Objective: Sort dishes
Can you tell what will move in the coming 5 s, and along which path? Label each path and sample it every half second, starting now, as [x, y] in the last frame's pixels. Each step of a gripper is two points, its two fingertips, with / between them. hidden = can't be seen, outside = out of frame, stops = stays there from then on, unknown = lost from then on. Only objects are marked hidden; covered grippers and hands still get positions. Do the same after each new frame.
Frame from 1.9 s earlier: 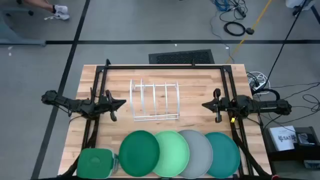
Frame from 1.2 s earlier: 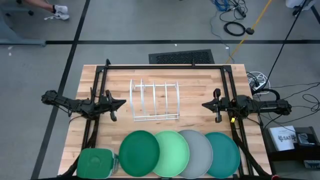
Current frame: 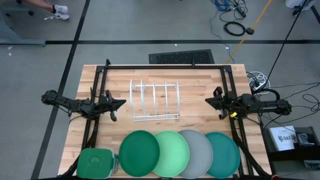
robot's left gripper: [126, 101]/[126, 101] [126, 101]/[126, 101] [125, 98]/[125, 98] [125, 99]/[125, 99] [122, 114]/[122, 114] [122, 115]/[121, 117] [123, 115]/[121, 119] [124, 111]/[122, 116] stops
robot's right gripper: [206, 100]/[206, 99] [210, 94]/[210, 94] [185, 111]/[184, 111] [210, 128]/[210, 128] [216, 140]/[218, 135] [218, 139]/[220, 132] [220, 137]/[222, 130] [195, 138]/[197, 131] [161, 137]/[164, 130] [152, 140]/[155, 133] [151, 141]/[155, 135]

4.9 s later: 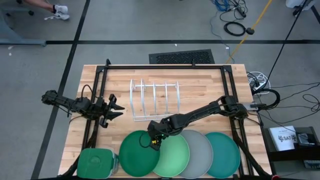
dark green plate: [139, 154] [141, 155] [143, 157] [143, 151] [149, 126] [158, 92] [160, 76] [157, 78] [149, 102] [159, 112] [171, 90]
light green plate: [169, 154] [169, 154] [169, 154] [163, 153] [156, 152] stops
robot's right gripper: [152, 141]/[155, 135] [151, 140]/[153, 136] [151, 138]/[151, 138] [146, 131]/[146, 131] [159, 109]/[159, 109] [179, 77]/[179, 77] [178, 69]/[178, 69] [177, 68]/[177, 67] [165, 88]/[165, 88] [183, 95]/[183, 95] [197, 69]/[197, 69]

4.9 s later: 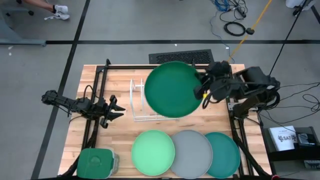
dark green plate: [174, 89] [160, 93] [147, 97] [138, 92] [131, 84] [130, 84] [131, 85] [131, 86] [131, 87] [131, 87] [133, 89]
robot's left gripper: [125, 110]/[124, 114] [122, 108]/[120, 112] [109, 111]/[105, 116] [109, 111]/[105, 115] [109, 111]/[106, 116] [110, 111]/[107, 116] [108, 94]/[107, 101] [112, 88]/[114, 98] [116, 80]/[117, 89] [121, 84]/[120, 93] [124, 92]/[123, 100]
robot's right gripper: [195, 74]/[195, 73] [169, 67]/[169, 67] [148, 71]/[148, 71] [138, 65]/[138, 65] [132, 58]/[132, 58] [129, 60]/[129, 60] [130, 62]/[130, 62] [130, 62]/[130, 62] [130, 63]/[130, 62] [129, 64]/[129, 64] [130, 66]/[129, 66]

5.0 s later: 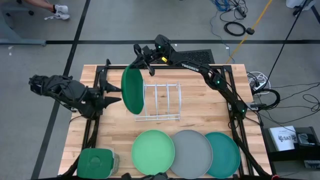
robot's left gripper: [124, 92]/[123, 100] [130, 99]/[127, 103] [136, 103]/[131, 105] [140, 110]/[135, 112] [140, 113]/[135, 117] [140, 116]/[135, 121] [140, 115]/[135, 120] [140, 115]/[135, 120] [139, 113]/[134, 118] [138, 112]/[133, 117] [136, 111]/[132, 117]
robot's right gripper: [130, 66]/[129, 66] [130, 66]/[130, 66] [130, 67]/[130, 67] [130, 69]/[129, 68] [129, 72]/[128, 71] [129, 72]/[129, 71] [130, 74]/[127, 70] [130, 76]/[126, 71] stops

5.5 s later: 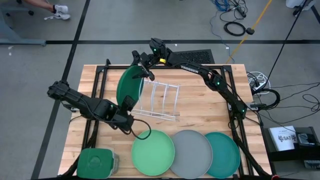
dark green plate: [130, 88] [131, 89] [132, 90] [132, 90] [133, 90] [134, 90] [136, 89] [137, 87] [138, 84] stops
robot's left gripper: [132, 106]/[128, 112] [129, 106]/[126, 110] [129, 110]/[128, 111] [129, 112]/[129, 113] [130, 115]/[129, 115] [129, 110]/[129, 110] [131, 110]/[130, 111] [130, 108]/[128, 111] [131, 111]/[128, 116] [130, 111]/[128, 117] [119, 107]/[118, 116]
robot's right gripper: [132, 79]/[127, 72] [131, 80]/[126, 73] [131, 80]/[126, 73] [131, 81]/[125, 74] [131, 79]/[126, 72] [132, 78]/[126, 71] [133, 82]/[127, 74] [135, 81]/[128, 72] [139, 85]/[134, 75] [150, 103]/[146, 93] [151, 135]/[146, 126]

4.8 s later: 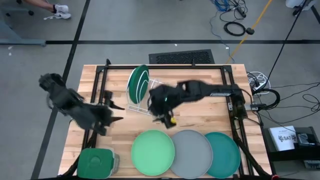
light green plate: [154, 152] [154, 152] [154, 152] [154, 147] [154, 142] [138, 122] [134, 102] [138, 85] [140, 85] [142, 85] [143, 85]
robot's right gripper: [152, 122]/[148, 112] [150, 143]/[146, 135] [146, 136]/[143, 128] [147, 135]/[146, 131] [145, 128]/[145, 128] [134, 102]/[134, 102] [131, 82]/[131, 82] [135, 68]/[135, 67] [137, 64]/[137, 64] stops

